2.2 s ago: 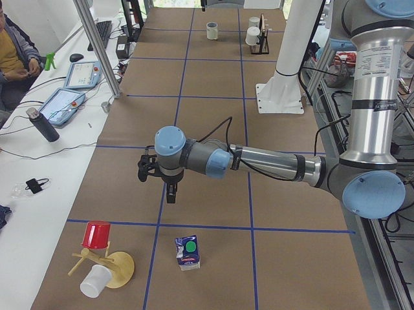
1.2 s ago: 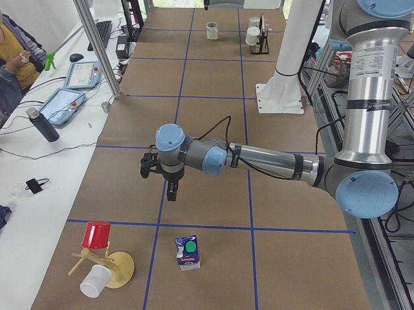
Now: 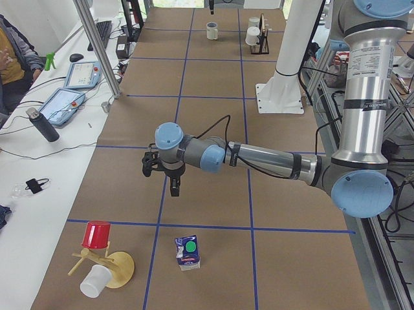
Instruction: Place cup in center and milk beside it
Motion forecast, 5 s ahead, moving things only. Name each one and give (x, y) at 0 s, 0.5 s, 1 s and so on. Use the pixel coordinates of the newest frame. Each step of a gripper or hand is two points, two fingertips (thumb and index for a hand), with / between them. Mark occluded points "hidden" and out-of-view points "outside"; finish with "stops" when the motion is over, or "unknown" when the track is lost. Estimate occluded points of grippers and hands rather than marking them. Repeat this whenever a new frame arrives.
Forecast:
white mug: (212, 31) (212, 31) (209, 32) (205, 35) (196, 47) (182, 71) (179, 79) (176, 87) (175, 90) stops
hand on the left: (6, 52)/(12, 59) (9, 51)/(16, 59) (14, 51)/(22, 60) (20, 52)/(28, 60) (26, 51)/(35, 56) (32, 50)/(40, 47) (37, 51)/(44, 51) (42, 51)/(49, 55) (44, 52)/(51, 57) stops
robot's left gripper: (176, 194)/(178, 174) (176, 193)/(178, 173) (176, 193)/(177, 173) (176, 193)/(177, 173) (176, 193)/(177, 173) (176, 194)/(178, 174) (176, 196)/(178, 176) (177, 196)/(178, 176) (176, 197)/(179, 177) (174, 224)/(180, 200) (180, 246)/(184, 220)
robot's right gripper: (211, 17)/(211, 11) (211, 25)/(210, 19) (211, 29)/(210, 25) (208, 29)/(207, 29) (193, 42)/(193, 42) (181, 66)/(181, 65) (175, 78)/(175, 77) (174, 83)/(174, 83) (173, 84)/(172, 79) (167, 69)/(168, 63) (173, 62)/(174, 57)

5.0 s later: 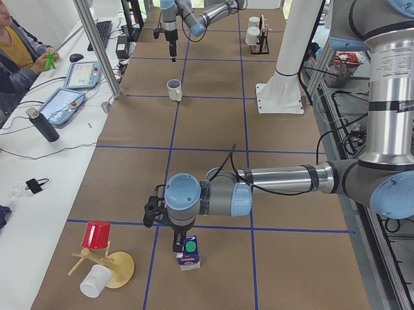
blue and white milk carton: (188, 253) (188, 253) (188, 253) (188, 253) (188, 253) (188, 253) (188, 253) (188, 253) (188, 253) (186, 244) (178, 199)
robot's left gripper: (179, 245)/(184, 219) (182, 253)/(186, 227) (184, 258)/(187, 231) (185, 260)/(187, 234) (184, 263)/(185, 236) (182, 264)/(182, 237) (182, 263)/(181, 236) (183, 262)/(181, 236) (185, 263)/(183, 237) (186, 260)/(184, 242) (167, 230)/(166, 216)
robot's right gripper: (173, 63)/(174, 57) (177, 50)/(178, 45) (182, 42)/(183, 36) (182, 41)/(184, 35) (182, 40)/(184, 35) (182, 40)/(184, 35) (183, 40)/(184, 35) (183, 41)/(184, 35) (183, 41)/(185, 35) (183, 40)/(185, 35) (183, 36)/(185, 31)

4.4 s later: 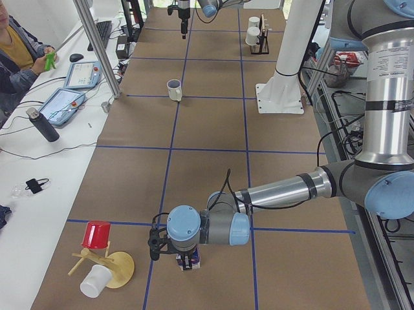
blue and white milk carton: (188, 253) (179, 207) (171, 162) (163, 116) (163, 103) (163, 91) stops
robot's left gripper: (187, 263)/(185, 241) (171, 240)/(170, 226) (151, 178)/(152, 167) (158, 112)/(159, 103) (164, 88)/(165, 82) (160, 86)/(162, 80) (162, 87)/(164, 81) (160, 86)/(163, 76) (166, 98)/(169, 85) (171, 140)/(178, 125) (175, 189)/(182, 170)
robot's right gripper: (183, 40)/(185, 35) (183, 38)/(184, 32) (189, 26)/(191, 21) (194, 24)/(195, 18) (196, 23)/(198, 17) (197, 23)/(198, 17) (197, 23)/(198, 17) (197, 23)/(198, 17) (197, 23)/(198, 17) (197, 19)/(199, 13) (200, 15)/(201, 10)

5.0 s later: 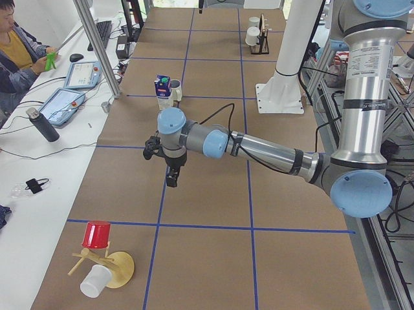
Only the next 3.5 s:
robot's left gripper: (174, 186)/(181, 167) (178, 203)/(184, 182) (179, 196)/(183, 175) (180, 201)/(185, 180) (183, 202)/(188, 182) (189, 204)/(193, 184) stops

